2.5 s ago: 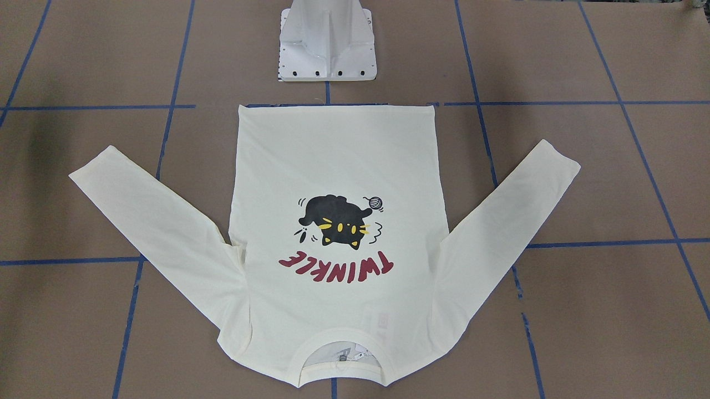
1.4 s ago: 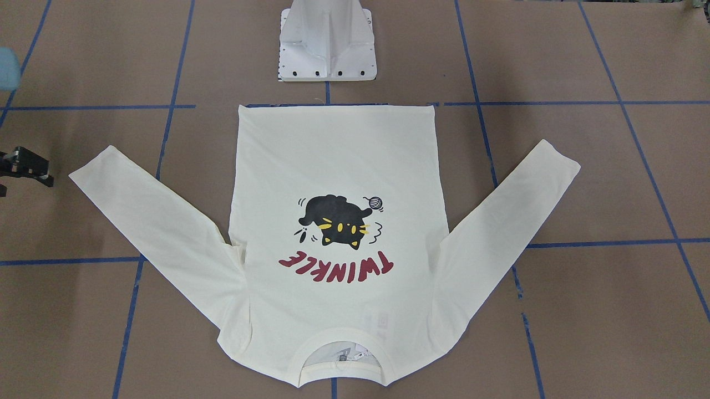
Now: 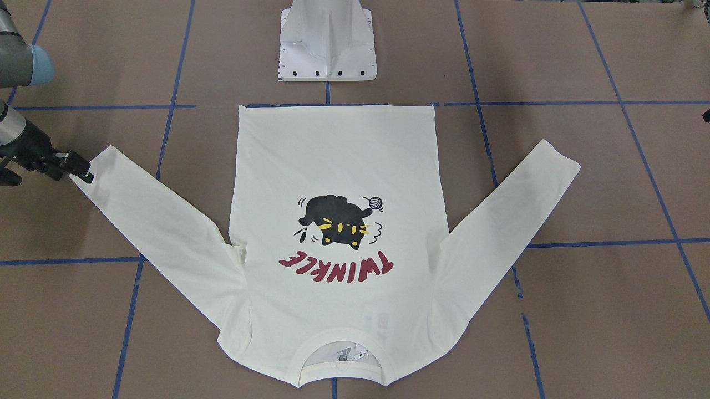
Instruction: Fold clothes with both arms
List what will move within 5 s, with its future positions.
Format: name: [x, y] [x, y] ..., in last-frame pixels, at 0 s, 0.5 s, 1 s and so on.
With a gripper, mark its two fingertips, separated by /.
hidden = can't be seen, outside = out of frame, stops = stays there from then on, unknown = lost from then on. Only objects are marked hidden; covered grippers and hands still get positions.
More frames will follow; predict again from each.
white long-sleeve shirt: [336, 239] [336, 239] [337, 240] [347, 241] [356, 243] stops
robot's left gripper: outside/[705, 120] outside/[705, 120] outside/[705, 119] outside/[704, 119] outside/[702, 118] outside/[701, 117] outside/[700, 119] outside/[675, 134] [668, 168]/[636, 158] [615, 175]/[584, 169] [599, 178]/[569, 174]
robot's right gripper: [91, 181]/[62, 179] [88, 182]/[76, 181] [98, 176]/[97, 176] [189, 195]/[188, 195] [364, 242]/[363, 242] [441, 231]/[441, 231] [481, 214]/[457, 211] [438, 217]/[397, 208] [298, 238]/[263, 225] [155, 254]/[120, 246] [116, 249]/[81, 242]

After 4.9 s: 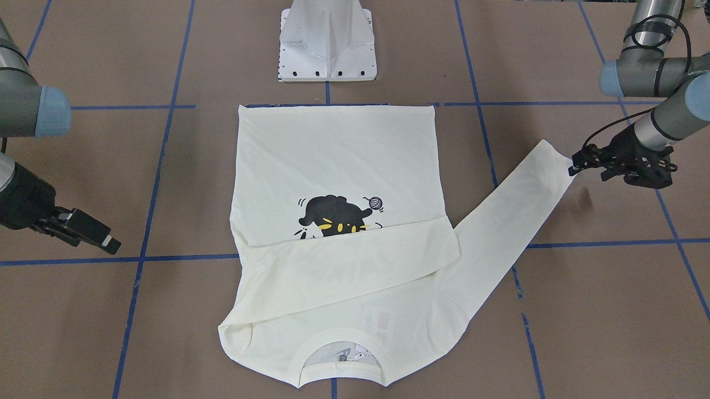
white long-sleeve shirt: [359, 243] [359, 243] [359, 243] [359, 243] [356, 243] [349, 243] [342, 244] stops
robot's left gripper: [600, 179]/[570, 174] [588, 177]/[564, 173] [582, 174]/[563, 171] [572, 172]/[571, 171] [544, 153]/[544, 153] [462, 171]/[462, 171] [317, 229]/[317, 229] [264, 243]/[263, 243] [283, 238]/[257, 239] [391, 215]/[367, 212] [438, 201]/[417, 195]
robot's right gripper: [117, 249]/[82, 243] [116, 248]/[81, 241] [121, 247]/[86, 240] [121, 247]/[86, 240] [121, 246]/[86, 240] [109, 244]/[74, 237] [92, 238]/[60, 230] [89, 233]/[57, 226] [104, 230]/[71, 224] [209, 184]/[177, 179] [261, 125]/[233, 121]

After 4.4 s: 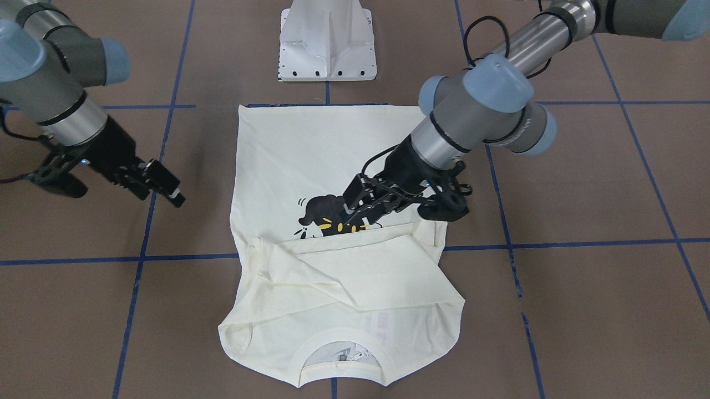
white long-sleeve shirt: [339, 244] [339, 244] [339, 244] [339, 244] [339, 244] [339, 243] [339, 243] [339, 243] [339, 243] [339, 239] [335, 224]
robot's left gripper: [365, 222]/[341, 221] [434, 203]/[413, 197] [446, 197]/[424, 191] [447, 194]/[425, 188] [447, 193]/[425, 187] [456, 185]/[434, 180] [427, 134]/[408, 134] [427, 115]/[409, 119] [434, 111]/[417, 115] [439, 109]/[424, 114] [427, 107]/[426, 107]
robot's right gripper: [180, 205]/[147, 198] [255, 134]/[226, 130] [265, 114]/[237, 108] [258, 117]/[236, 112] [247, 118]/[242, 116] [247, 111]/[247, 111] [250, 102]/[250, 102] stops

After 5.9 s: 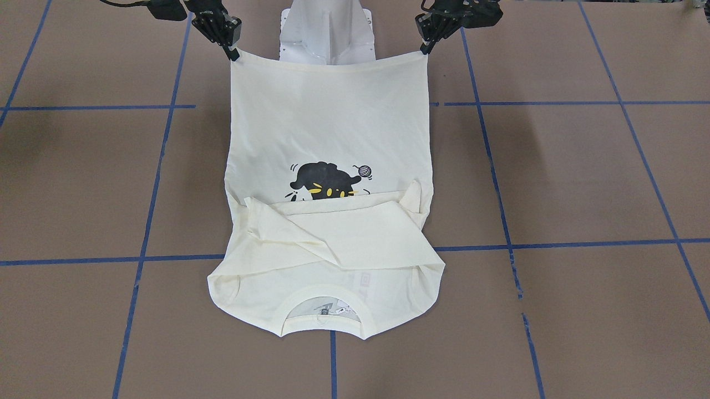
white long-sleeve shirt: [328, 197] [328, 221] [328, 243] [329, 246] [329, 249] stops
robot's left gripper: [422, 55]/[422, 55] [411, 123]/[411, 123] [445, 208]/[444, 208] [453, 259]/[453, 259] [457, 269]/[456, 269] [453, 271]/[449, 271] [466, 273]/[450, 275] [477, 273]/[462, 275] [485, 274]/[469, 275] [487, 275]/[471, 277] [492, 278]/[476, 279]
robot's right gripper: [236, 62]/[235, 62] [238, 112]/[238, 112] [228, 209]/[228, 208] [228, 271]/[228, 270] [222, 285]/[221, 284] [210, 287]/[209, 287] [214, 295]/[194, 283] [226, 251]/[194, 237] [236, 210]/[207, 197] [236, 193]/[210, 180] [235, 191]/[216, 181]

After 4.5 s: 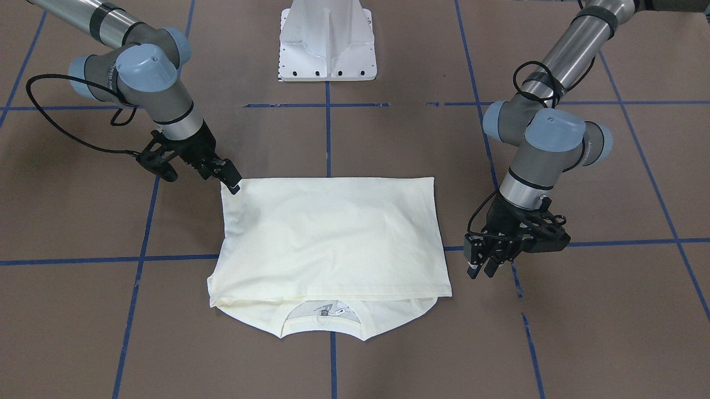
white long-sleeve shirt: [331, 252] [331, 252] [327, 248] [324, 245] [302, 207] [280, 169] [270, 151] [270, 151] [272, 153] [277, 155] [300, 185]
robot's left gripper: [487, 275]/[471, 277] [492, 278]/[476, 279] [495, 277]/[479, 279] [496, 274]/[480, 275] [479, 244]/[461, 242] [433, 181]/[412, 177] [391, 149]/[368, 150] [381, 143]/[359, 147] [382, 153]/[365, 156] [379, 163]/[378, 163] [406, 221]/[405, 221]
robot's right gripper: [236, 193]/[210, 180] [235, 190]/[216, 181] [231, 184]/[229, 183] [224, 164]/[224, 163] [224, 63]/[224, 63] [247, 38]/[235, 37] [245, 78]/[217, 74] [237, 105]/[210, 99] [238, 108]/[211, 101] [240, 109]/[213, 102] [252, 108]/[225, 103]

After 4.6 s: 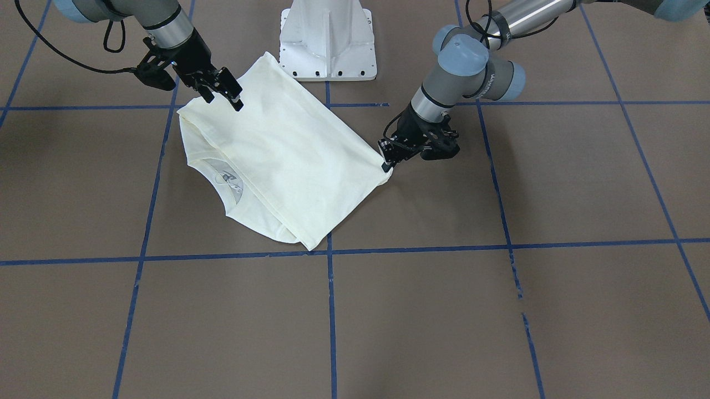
white long-sleeve shirt: [278, 156] [310, 197] [330, 225] stops
robot's left gripper: [385, 172]/[384, 172] [414, 247]/[413, 247] [405, 307]/[404, 307] [417, 294]/[397, 295] [425, 286]/[404, 286] [424, 285]/[403, 286] [425, 285]/[404, 286] [417, 279]/[396, 279] [405, 204]/[385, 202] [400, 144]/[381, 144] [401, 129]/[383, 131]
robot's right gripper: [241, 110]/[214, 103] [256, 108]/[229, 103] [265, 114]/[238, 110] [276, 136]/[249, 130] [289, 144]/[263, 135] [295, 147]/[270, 138] [289, 146]/[279, 142] [286, 141]/[285, 140] [286, 133]/[284, 132] stops

